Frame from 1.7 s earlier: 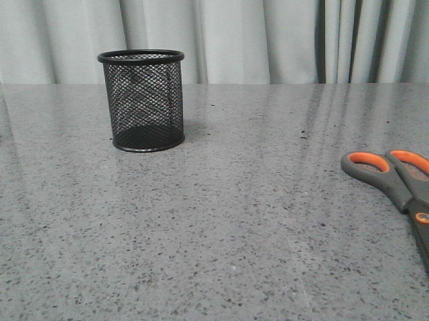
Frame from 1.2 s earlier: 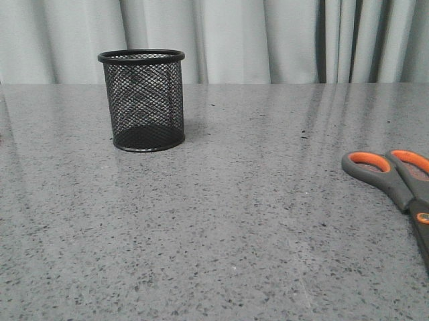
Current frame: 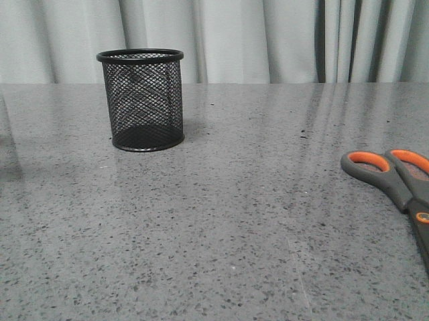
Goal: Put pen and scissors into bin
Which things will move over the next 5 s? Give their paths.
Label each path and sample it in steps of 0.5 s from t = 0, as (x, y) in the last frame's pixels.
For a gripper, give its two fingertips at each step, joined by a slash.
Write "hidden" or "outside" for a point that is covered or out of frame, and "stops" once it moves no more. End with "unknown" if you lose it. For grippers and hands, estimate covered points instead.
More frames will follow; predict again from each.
pink pen: hidden hidden (9, 76) (64, 55) (156, 20) (146, 72) (141, 85) stops
grey and orange scissors: (404, 193) (404, 193) (404, 193) (404, 193) (404, 193) (404, 193) (404, 193) (404, 193) (404, 193) (404, 193) (363, 167)
left gripper: outside (5, 72)/(1, 67) (15, 71)/(9, 66) outside outside (121, 17)/(172, 5) outside outside outside outside outside
right gripper: outside outside outside outside outside outside outside outside (377, 199)/(428, 197) (381, 203)/(428, 201) (353, 167)/(387, 166)

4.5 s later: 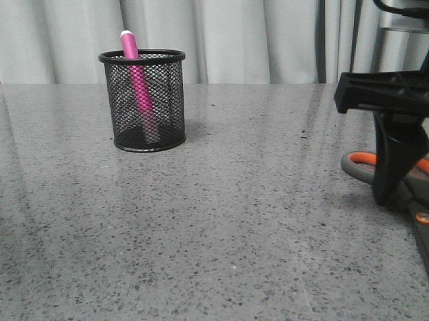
pink pen: (140, 86) (140, 86) (140, 86) (140, 86) (142, 83) (143, 83) (143, 83) (143, 83) (136, 83) (131, 84) (131, 84)
grey and orange scissors: (404, 193) (363, 167) hidden (131, 13) (134, 37) (152, 20) (154, 19) (143, 43) (138, 49) (135, 52) (135, 52)
right gripper: (381, 203)/(428, 201) (353, 167)/(387, 166) outside outside (122, 16)/(134, 12) outside outside (134, 21)/(145, 18) outside outside outside

